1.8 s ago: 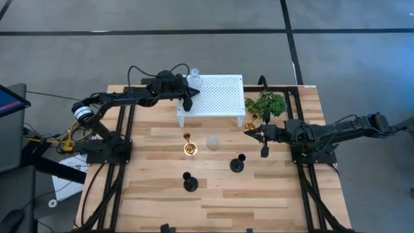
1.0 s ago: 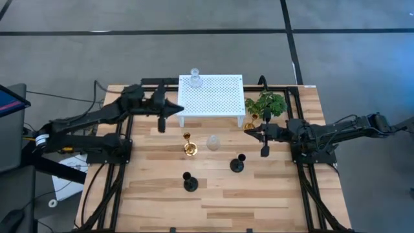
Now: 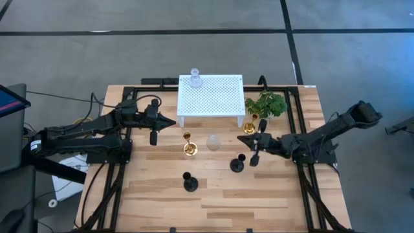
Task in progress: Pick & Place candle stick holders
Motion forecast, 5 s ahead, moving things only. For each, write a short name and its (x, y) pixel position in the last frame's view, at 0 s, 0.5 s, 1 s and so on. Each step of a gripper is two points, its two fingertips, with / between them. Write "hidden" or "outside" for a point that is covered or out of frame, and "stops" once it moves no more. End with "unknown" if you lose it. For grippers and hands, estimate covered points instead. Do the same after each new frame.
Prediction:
clear glass candle holder: (213, 142) (213, 142) (213, 142) (213, 142) (213, 142) (213, 142) hidden hidden (211, 133) (210, 111) (216, 89)
robot's right gripper: (237, 138)/(237, 138) (223, 150)/(223, 150) (228, 148)/(228, 148) (216, 143)/(216, 143) (214, 143)/(214, 143) (215, 146)/(213, 138) (215, 145)/(213, 141) (215, 140)/(215, 139) (215, 137)/(214, 136) (214, 109)/(214, 108) (220, 81)/(220, 80)

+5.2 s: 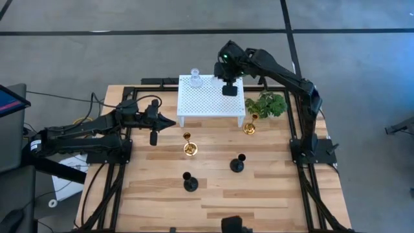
robot's right gripper: (221, 76)/(221, 76) (222, 76)/(222, 75) (222, 76)/(222, 75) (223, 76)/(223, 75) (222, 76)/(223, 74) (222, 76)/(222, 74) (221, 76)/(221, 73) (221, 77)/(221, 72) (219, 73)/(220, 67) (237, 81)/(237, 80) (242, 101)/(242, 101)

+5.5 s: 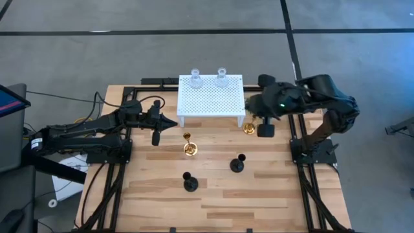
robot's left gripper: (177, 123)/(177, 124) (177, 123)/(177, 124) (177, 127)/(177, 127) (174, 141)/(174, 141) (174, 143)/(174, 143) (177, 142)/(177, 142) (183, 144)/(183, 144) (185, 146)/(185, 146) (186, 145)/(186, 148) (192, 142)/(191, 150) (193, 143)/(192, 150)
robot's right gripper: (247, 108)/(247, 108) (261, 111)/(261, 111) (258, 124)/(258, 124) (254, 126)/(254, 126) stops

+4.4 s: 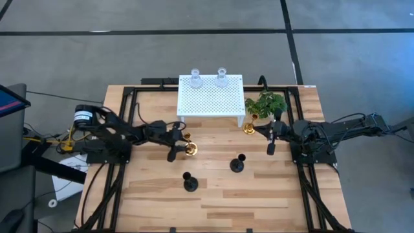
gold candlestick holder: (190, 145) (190, 145) (190, 144) (190, 142) (184, 139) (186, 131) (193, 106) (197, 90) (197, 86) stops
robot's left gripper: (192, 142)/(191, 149) (193, 142)/(192, 150) (192, 145)/(192, 147) (192, 143)/(192, 144) (187, 141)/(187, 141) (190, 134)/(190, 134) (197, 110)/(197, 110) (200, 89)/(200, 89) stops

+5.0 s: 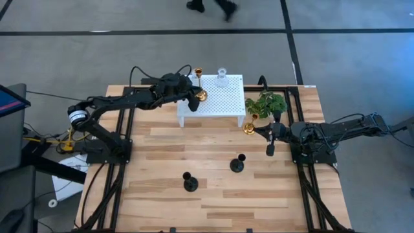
robot's left gripper: (201, 89)/(201, 90) (200, 89)/(201, 91) (200, 86)/(203, 91) (191, 86)/(195, 93) (176, 100)/(178, 105) (174, 117)/(174, 117) (178, 128)/(178, 128) stops
robot's right gripper: (253, 129)/(253, 129) (253, 129)/(253, 129) (253, 129)/(253, 129) (253, 129)/(253, 129) (254, 129)/(254, 129) (262, 130)/(262, 130) (261, 130)/(261, 130) (253, 130)/(259, 123) (249, 124)/(256, 118) (249, 118)/(250, 118) (249, 125)/(249, 125)

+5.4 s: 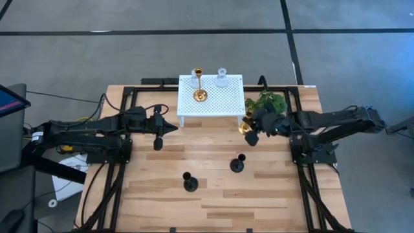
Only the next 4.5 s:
gold candlestick holder: (246, 123) (228, 106) (218, 91) (218, 87) stops
robot's right gripper: (243, 119)/(243, 119) (222, 103)/(222, 103) (213, 87)/(213, 87) (214, 82)/(214, 82) (213, 83)/(213, 83) (213, 85)/(214, 84) (218, 90)/(220, 83) (242, 101)/(244, 94) (257, 128)/(257, 125) (250, 152)/(250, 149)

